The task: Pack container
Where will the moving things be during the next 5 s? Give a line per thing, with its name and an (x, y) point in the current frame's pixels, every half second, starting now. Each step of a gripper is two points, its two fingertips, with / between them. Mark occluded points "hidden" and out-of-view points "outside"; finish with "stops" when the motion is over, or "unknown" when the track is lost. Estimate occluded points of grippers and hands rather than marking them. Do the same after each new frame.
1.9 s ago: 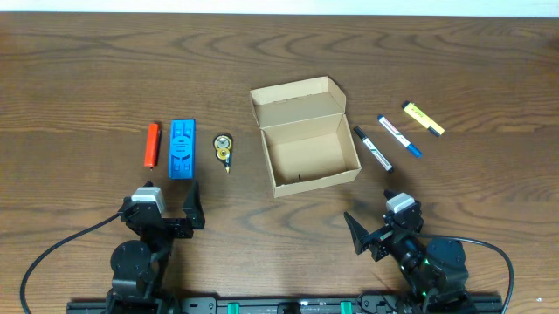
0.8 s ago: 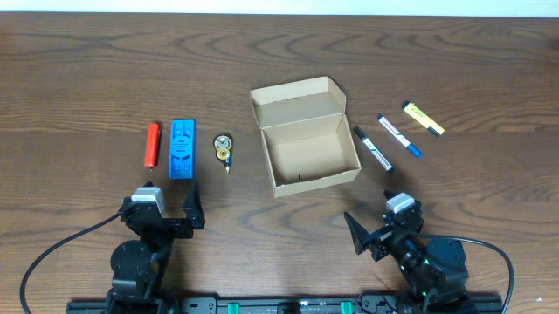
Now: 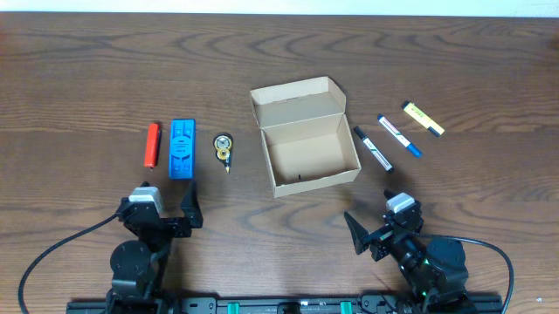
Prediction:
blue whiteboard eraser: (182, 149) (182, 149) (182, 149) (182, 149) (182, 149) (182, 149) (182, 149) (182, 149) (182, 149) (182, 149) (181, 130)
robot's left gripper: (149, 183)/(192, 182) (160, 189)/(201, 189) (145, 166)/(189, 164) (154, 149)/(195, 147) (165, 149)/(204, 149) (160, 147)/(199, 145) (168, 150)/(202, 148) (168, 149)/(196, 148) (167, 148)/(196, 148) (171, 148)/(191, 148) (169, 133)/(189, 133)

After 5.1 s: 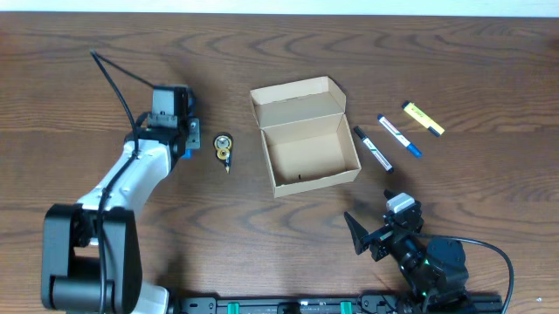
blue whiteboard eraser: (181, 126) (239, 103) (311, 142) (309, 154) (308, 165) (307, 172) (307, 172) (307, 172) (307, 172) (300, 173) (295, 174)
robot's left gripper: (170, 125)/(190, 126) (239, 102)/(257, 114) (301, 132)/(313, 151) (305, 145)/(313, 164) (306, 150)/(311, 171) (305, 147)/(311, 175) (282, 114)/(301, 136) (252, 137)/(279, 147) (258, 155)/(276, 161) (252, 143)/(269, 151) (245, 139)/(263, 147)

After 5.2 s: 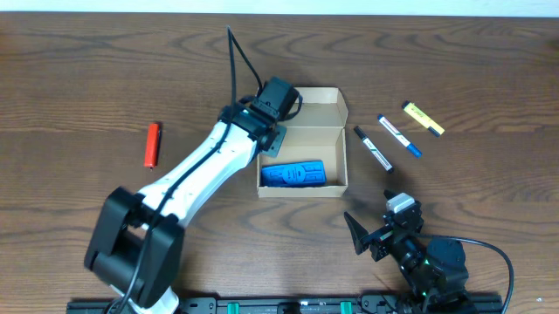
red stapler: (153, 145) (153, 145) (153, 145) (153, 145) (155, 145) (157, 145) (172, 131) (216, 121) (278, 147) (290, 154) (287, 155)
robot's left gripper: (249, 126)/(268, 134) (172, 98)/(198, 99) (128, 115)/(163, 115) (138, 137)/(170, 138) (149, 142)/(173, 143) (160, 142)/(167, 142) (162, 138)/(168, 138) (257, 98)/(262, 102) (300, 143)/(301, 150) (300, 156)/(299, 162) (296, 149)/(296, 155)

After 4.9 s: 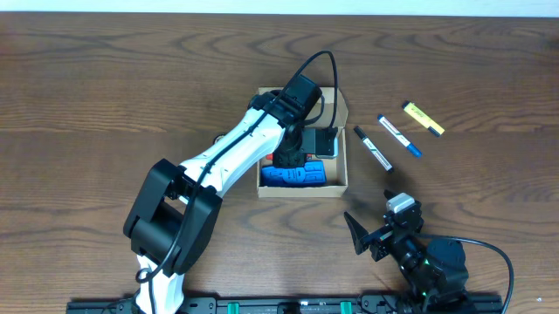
robot's left gripper: (298, 152)/(298, 157) (292, 151)/(292, 157) (295, 155)/(294, 161) (295, 150)/(295, 166) (295, 143)/(298, 159) (251, 73)/(266, 87) (177, 86)/(200, 90) (174, 111)/(197, 112) (193, 129)/(213, 132) (202, 137)/(225, 143) (218, 138)/(242, 146)

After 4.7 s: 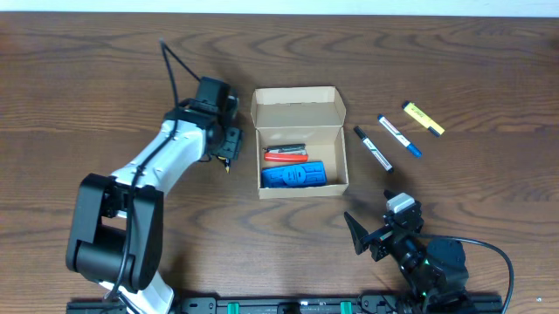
yellow and black correction tape: (224, 151) (224, 151) (224, 151) (224, 151) (224, 151) (223, 151) (220, 145) hidden hidden (286, 161) hidden
robot's left gripper: (211, 138)/(235, 145) (214, 146)/(239, 153) (213, 146)/(239, 153) (212, 148)/(237, 153) (214, 150)/(234, 153) (216, 151)/(232, 153) (214, 148)/(227, 150) (220, 104)/(234, 108) (277, 135)/(286, 147) (287, 156)/(290, 168) (288, 153)/(288, 165)

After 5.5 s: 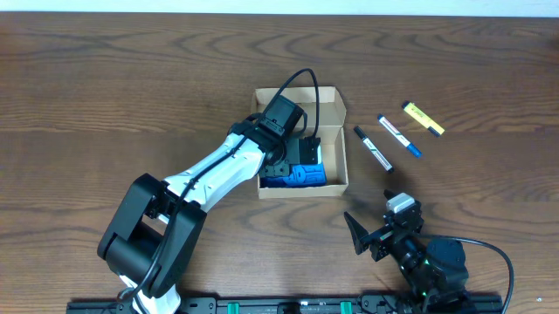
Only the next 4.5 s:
robot's left gripper: (283, 147)/(283, 165) (286, 134)/(288, 156) (222, 106)/(242, 125) (185, 147)/(213, 164) (174, 142)/(215, 167) stops
robot's right gripper: (346, 214)/(383, 192) (346, 214)/(383, 192) (346, 214)/(383, 192) (346, 214)/(383, 192) (346, 214)/(383, 192) (343, 213)/(377, 198) (345, 199)/(376, 189) (379, 121)/(421, 118) (407, 96)/(449, 91) (409, 116)/(445, 107)

